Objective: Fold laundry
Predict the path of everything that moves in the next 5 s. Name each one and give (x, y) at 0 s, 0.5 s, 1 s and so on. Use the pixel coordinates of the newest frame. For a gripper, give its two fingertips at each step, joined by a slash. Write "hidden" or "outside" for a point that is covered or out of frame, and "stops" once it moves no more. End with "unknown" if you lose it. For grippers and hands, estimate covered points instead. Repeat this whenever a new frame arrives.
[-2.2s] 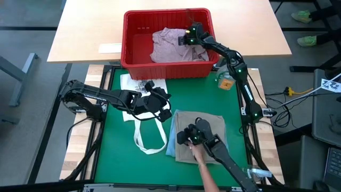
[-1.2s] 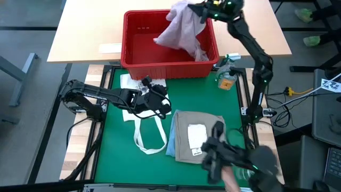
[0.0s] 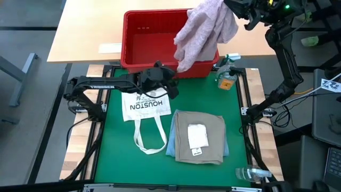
pink shirt: (205, 32) (205, 42) (208, 76) (212, 95) (215, 110) (214, 110) (214, 110) (212, 110) (210, 110) (209, 109) (205, 100)
robot's left gripper: (177, 71)/(181, 78) (183, 73)/(187, 78) (182, 95)/(182, 100) (178, 94)/(179, 100) (185, 97)/(185, 103) (192, 96)/(192, 103) (191, 105)/(191, 112) (191, 102)/(191, 112) (191, 94)/(192, 106) (189, 99)/(190, 106) (177, 96)/(177, 96)
robot's right gripper: outside (224, 18)/(224, 18) (245, 66)/(245, 66) (245, 80)/(245, 80) (241, 85)/(240, 85) (240, 85)/(240, 85) (240, 85)/(240, 85) (234, 84)/(234, 84) (233, 83)/(232, 83) (232, 83)/(232, 83) (227, 67)/(227, 67)

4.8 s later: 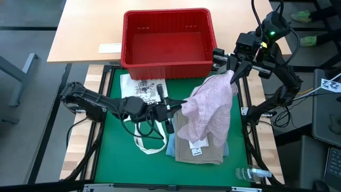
pink shirt: (209, 109) (191, 92) (179, 89) (175, 95) (172, 101) (172, 103) (170, 105) stops
robot's left gripper: (188, 103)/(188, 104) (163, 93)/(163, 94) (156, 96)/(156, 97) (152, 109)/(152, 109) (146, 126)/(146, 126) (141, 120)/(141, 120) (131, 117)/(131, 117) (127, 118)/(127, 118) (126, 120)/(126, 120) (128, 120)/(128, 120) (129, 119)/(130, 120)
robot's right gripper: (231, 81)/(231, 81) (205, 41)/(204, 41) (176, 49)/(176, 49) (170, 59)/(170, 59) (163, 69)/(163, 69) (170, 78)/(170, 78) (156, 79)/(156, 79) (151, 80)/(151, 78) (162, 73)/(161, 66) (184, 96)/(183, 88) (201, 121)/(200, 114)

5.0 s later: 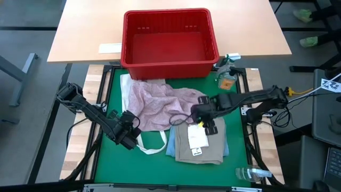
robot's left gripper: (129, 119)/(130, 120) (132, 120)/(132, 120) (132, 120)/(133, 120) (132, 120)/(133, 120) (132, 119)/(133, 120) (134, 116)/(138, 119) (154, 122)/(157, 127) (161, 128)/(164, 133) (166, 128)/(168, 133) (167, 128)/(168, 129) (165, 126)/(165, 126)
robot's right gripper: (201, 121)/(200, 114) (201, 117)/(200, 111) (194, 116)/(192, 109) (194, 108)/(194, 105) (200, 99)/(200, 99) (205, 93)/(205, 92) (206, 88)/(206, 88) (206, 90)/(206, 89) (206, 90)/(206, 90) (207, 90)/(207, 90) (213, 91)/(213, 91)

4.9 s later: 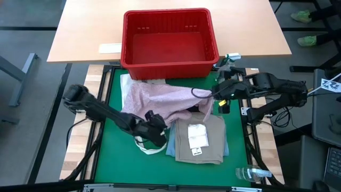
pink shirt: (164, 103) (175, 105) (174, 111) (175, 119) (172, 130) (176, 137) (178, 142) (179, 145) stops
robot's left gripper: (168, 127)/(168, 127) (151, 119)/(151, 120) (141, 127)/(141, 127) (127, 139)/(127, 139) (127, 158)/(127, 158) (122, 163)/(122, 163) (123, 180)/(123, 180) (123, 181)/(124, 183) (119, 184)/(121, 188) (143, 153)/(145, 157) (159, 111)/(162, 114)
robot's right gripper: (211, 92)/(211, 92) (219, 82)/(219, 82) (226, 95)/(226, 94) (236, 113)/(236, 113) (227, 136)/(226, 135) (240, 174)/(239, 174) (236, 187)/(236, 187) (234, 189)/(234, 189) (235, 190)/(233, 187) (239, 179)/(236, 174) (224, 130)/(222, 125)

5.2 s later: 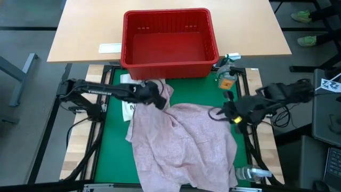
robot's left gripper: (158, 97)/(162, 99) (153, 89)/(158, 91) (151, 86)/(155, 88) (152, 89)/(156, 91) (155, 94)/(158, 96) (153, 93)/(153, 93) (136, 96)/(136, 96) (120, 93)/(120, 93) (121, 94)/(121, 94) stops
robot's right gripper: (218, 120)/(217, 115) (207, 111)/(207, 107) (204, 106)/(205, 102) (203, 110)/(203, 106) (204, 110)/(204, 106) (208, 105)/(209, 102) (208, 105)/(209, 101) (209, 100)/(211, 97) (208, 106)/(208, 103) (203, 117)/(203, 114) (206, 126)/(205, 123)

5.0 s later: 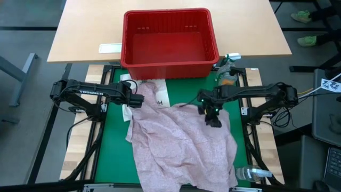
robot's right gripper: (206, 126)/(205, 123) (209, 104)/(209, 101) (216, 108)/(217, 105) (216, 109)/(218, 106) (215, 106)/(217, 104) (218, 111)/(220, 108) (220, 113)/(222, 111) (220, 110)/(220, 110) (216, 108)/(216, 108) (218, 108)/(218, 107) (218, 113)/(221, 109)

